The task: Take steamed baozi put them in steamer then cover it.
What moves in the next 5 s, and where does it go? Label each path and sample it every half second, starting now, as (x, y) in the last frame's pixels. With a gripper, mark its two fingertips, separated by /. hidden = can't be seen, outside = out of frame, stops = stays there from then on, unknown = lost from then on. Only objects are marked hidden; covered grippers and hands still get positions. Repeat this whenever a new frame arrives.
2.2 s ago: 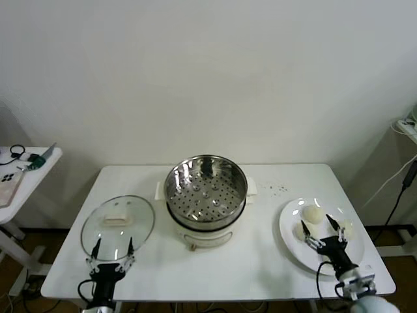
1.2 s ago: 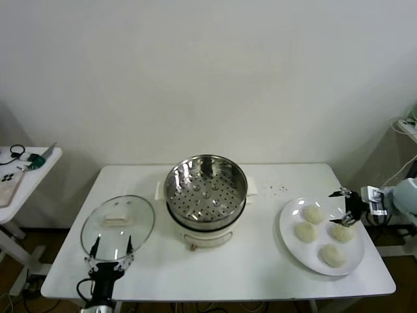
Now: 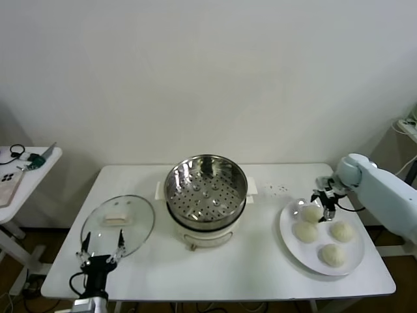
white baozi: (313, 214) (312, 214) (311, 213) (309, 189) (272, 151) (223, 158) (210, 177) (208, 181) stops
robot's right gripper: (311, 205)/(318, 225) (310, 206)/(317, 225) (308, 204)/(316, 221) (296, 169)/(307, 186) (246, 145)/(263, 158) (206, 164)/(226, 170) (199, 178)/(219, 182) (197, 180)/(219, 184) (204, 161)/(227, 170) (254, 149)/(266, 171) (294, 188)/(301, 210)

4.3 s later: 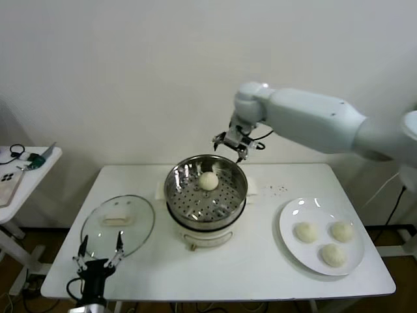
white baozi: (306, 231) (306, 231) (306, 231) (306, 231) (306, 231) (305, 227) (291, 183) (243, 155) (206, 172) (193, 191) (191, 195)
robot's left gripper: (85, 239)/(117, 235) (84, 239)/(116, 234) (82, 240)/(114, 236) (82, 242)/(114, 238) (83, 242)/(115, 238) (82, 242)/(114, 237) (85, 241)/(117, 237) (92, 240)/(123, 237) (101, 238)/(131, 238) (104, 237)/(135, 237) (105, 235)/(135, 235)
robot's right gripper: (229, 148)/(247, 166) (283, 170)/(292, 192) (300, 209)/(307, 232) (303, 221)/(310, 244) (303, 225)/(308, 245) (302, 219)/(306, 236) (284, 166)/(285, 183) (230, 147)/(230, 165) (198, 174)/(199, 192) (190, 190)/(192, 207) (189, 189)/(192, 211)

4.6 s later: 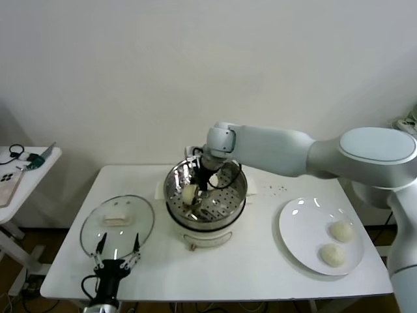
white baozi: (333, 255) (333, 255) (333, 255) (333, 255) (333, 255) (333, 255) (333, 255) (331, 252) (314, 222) (281, 184) (240, 180)
robot's right gripper: (190, 191)/(192, 209) (189, 188)/(192, 210) (215, 167)/(222, 190) (276, 183)/(286, 207) (310, 217)/(320, 242) (326, 238)/(337, 264) (328, 245)/(340, 270) (327, 245)/(336, 266) (305, 210)/(318, 229) (264, 169)/(284, 182) (218, 180)/(241, 185)

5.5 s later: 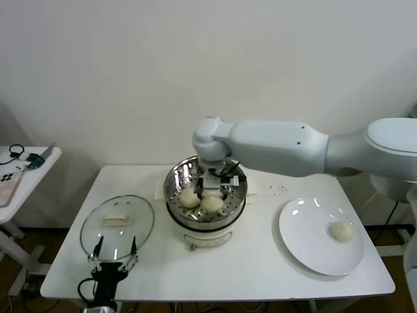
white baozi: (212, 202) (210, 210) stops
white baozi: (341, 231) (341, 231) (341, 231) (341, 231) (341, 231) (341, 231) (341, 231) (341, 231) (341, 231) (341, 230) (325, 206)
robot's left gripper: (101, 240)/(131, 240) (101, 241)/(132, 240) (101, 241)/(131, 240) (101, 240)/(131, 239) (97, 237)/(128, 236) (91, 235)/(122, 233) stops
robot's right gripper: (199, 206)/(222, 207) (200, 214)/(222, 214) (196, 212)/(222, 212) (205, 189)/(231, 193) (247, 160)/(266, 178) (297, 175)/(306, 197) (329, 204)/(337, 227) (340, 217)/(348, 240) (337, 221)/(345, 244) (337, 224)/(344, 243) (326, 203)/(330, 222)

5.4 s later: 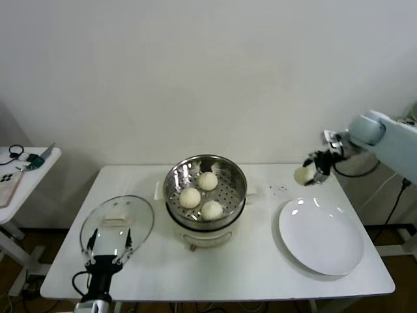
white baozi: (304, 175) (257, 150) (236, 168) (225, 183) (226, 190) stops
robot's left gripper: (95, 233)/(126, 232) (99, 230)/(130, 229) (98, 231)/(129, 231) (98, 230)/(129, 230) (98, 228)/(129, 229) (97, 227)/(128, 228) (94, 224)/(125, 224) (97, 220)/(128, 223) (94, 217)/(125, 222) (89, 215)/(114, 229) (93, 217)/(108, 232)
robot's right gripper: (295, 163)/(297, 181) (251, 145)/(252, 163) (226, 165)/(228, 182) (224, 181)/(227, 198) (224, 184)/(229, 203) (223, 176)/(227, 196) (219, 151)/(220, 173) (236, 133)/(225, 153) (275, 139)/(256, 153) (308, 169)/(285, 176) (326, 196)/(302, 200)

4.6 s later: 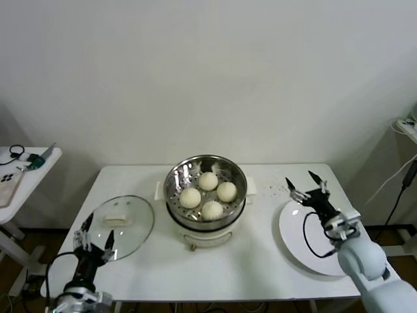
glass lid with white handle: (118, 228) (118, 228) (118, 228) (118, 228) (118, 228) (115, 227) (102, 222) (87, 209) (108, 185) (155, 175) (192, 177)
robot's left gripper: (89, 217)/(111, 232) (96, 215)/(109, 230) (103, 210)/(111, 226) (106, 203)/(114, 218) (110, 201)/(116, 213) (113, 208)/(114, 210) (99, 203)/(100, 205) (81, 188)/(82, 190) (96, 163)/(98, 164) (146, 151)/(147, 153) (185, 153)/(186, 154)
robot's right gripper: (314, 176)/(291, 181) (328, 199)/(303, 202) (329, 204)/(305, 208) (327, 208)/(302, 212) (323, 209)/(299, 214) (323, 207)/(298, 212) (324, 204)/(300, 209) (327, 201)/(302, 206) (326, 199)/(302, 204) (329, 198)/(305, 202) (330, 199)/(305, 203)

